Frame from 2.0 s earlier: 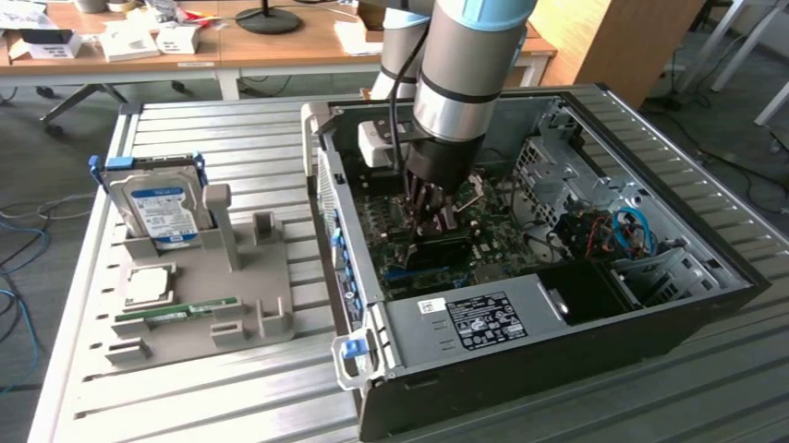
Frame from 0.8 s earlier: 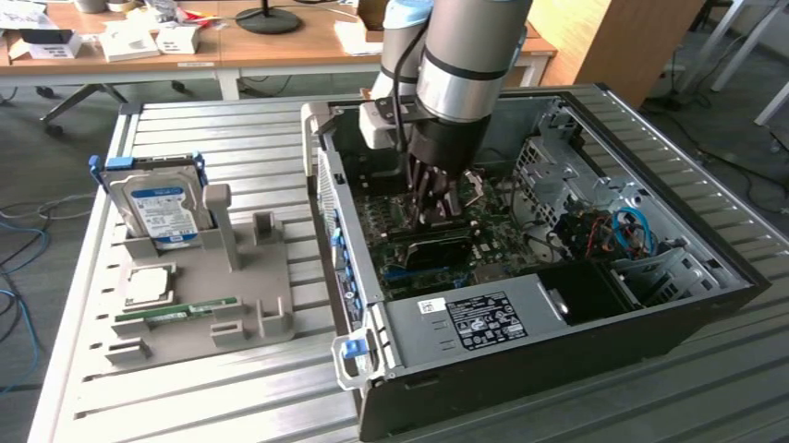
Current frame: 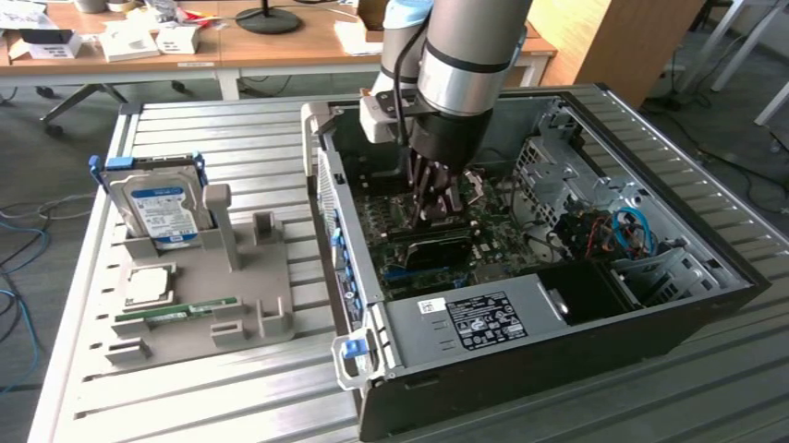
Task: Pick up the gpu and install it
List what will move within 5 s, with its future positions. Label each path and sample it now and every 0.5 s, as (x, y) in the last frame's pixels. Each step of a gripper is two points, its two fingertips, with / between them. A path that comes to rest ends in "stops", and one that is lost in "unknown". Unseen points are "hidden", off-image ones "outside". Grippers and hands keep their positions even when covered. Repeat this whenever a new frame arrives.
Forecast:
gripper: (421, 225)/(421, 225) (421, 225)/(421, 225) (421, 225)/(421, 225) (421, 224)/(421, 224) (421, 224)/(421, 224) (420, 224)/(421, 224) (418, 224)/(418, 224) (410, 225)/(410, 226) (401, 227)/(402, 227) (393, 228)/(393, 229) (385, 229)/(385, 230)

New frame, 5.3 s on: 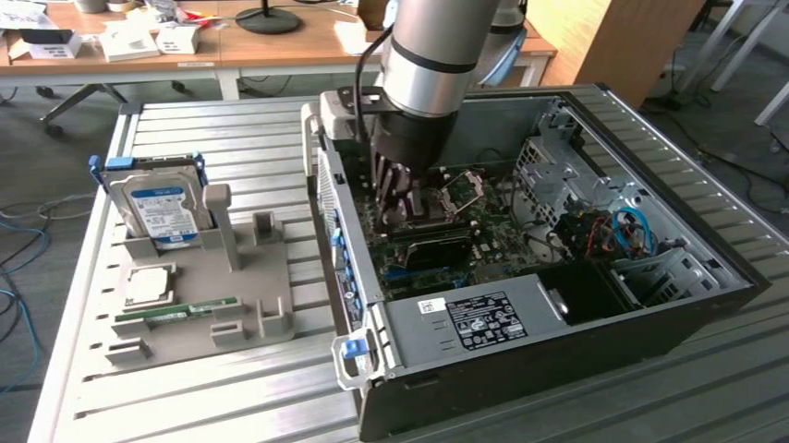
gripper: (384, 229)/(384, 230) (379, 230)/(379, 231) (375, 231)/(375, 231) (373, 231)/(373, 231) (370, 231)/(370, 232) (368, 232)/(368, 232) (366, 232)/(366, 232) (366, 232)/(366, 232) (369, 231)/(369, 232) (374, 231)/(374, 231) (383, 229)/(383, 230)

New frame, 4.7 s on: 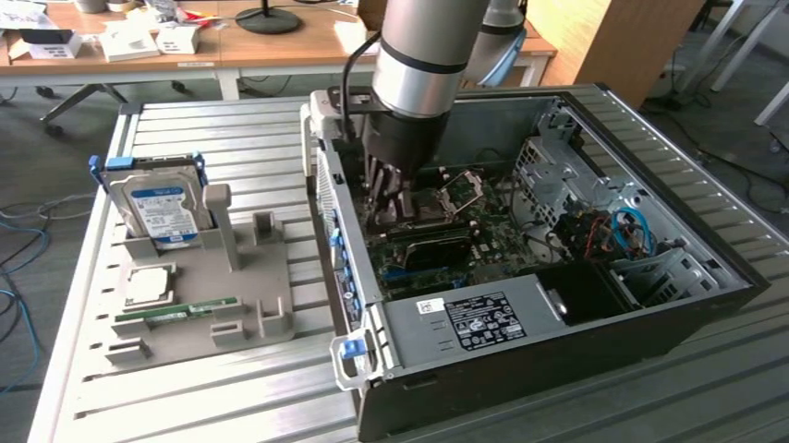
gripper: (377, 230)/(377, 231) (387, 229)/(387, 229) (396, 227)/(396, 228) (404, 226)/(405, 226) (412, 225)/(412, 225) (422, 223)/(422, 224) (425, 223)/(425, 223) (426, 223)/(426, 223) stops

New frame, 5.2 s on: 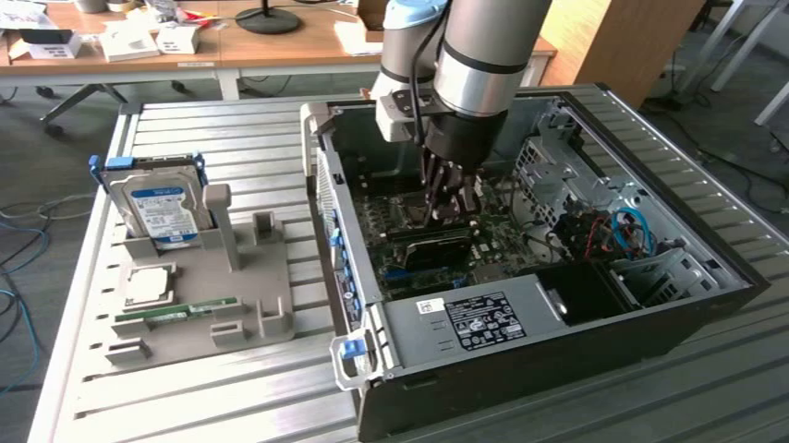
gripper: (432, 224)/(432, 224) (432, 225)/(432, 226) (432, 225)/(432, 226) (431, 228)/(431, 229) (430, 232)/(430, 232) (430, 233)/(430, 233) (426, 231)/(426, 231) (424, 234)/(424, 234) stops

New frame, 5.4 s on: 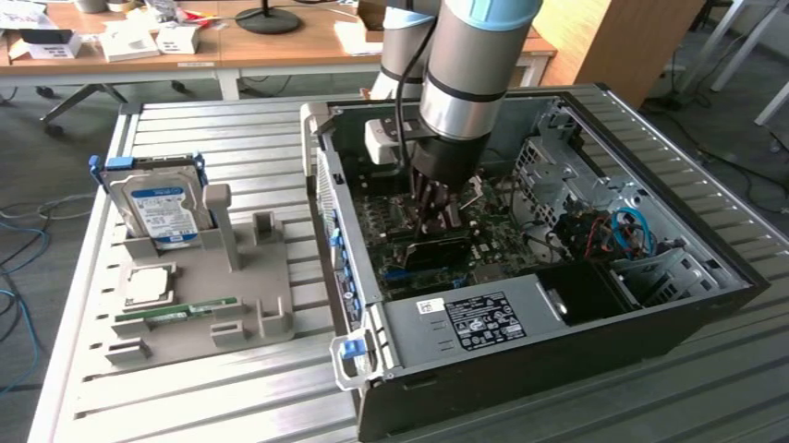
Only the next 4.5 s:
gripper: (422, 237)/(423, 237) (421, 237)/(421, 238) (419, 238)/(419, 238) (419, 239)/(419, 239) (418, 239)/(419, 239) (418, 239)/(419, 239) (418, 239)/(418, 239) (419, 236)/(419, 237) (421, 229)/(421, 229) (422, 220)/(422, 221)

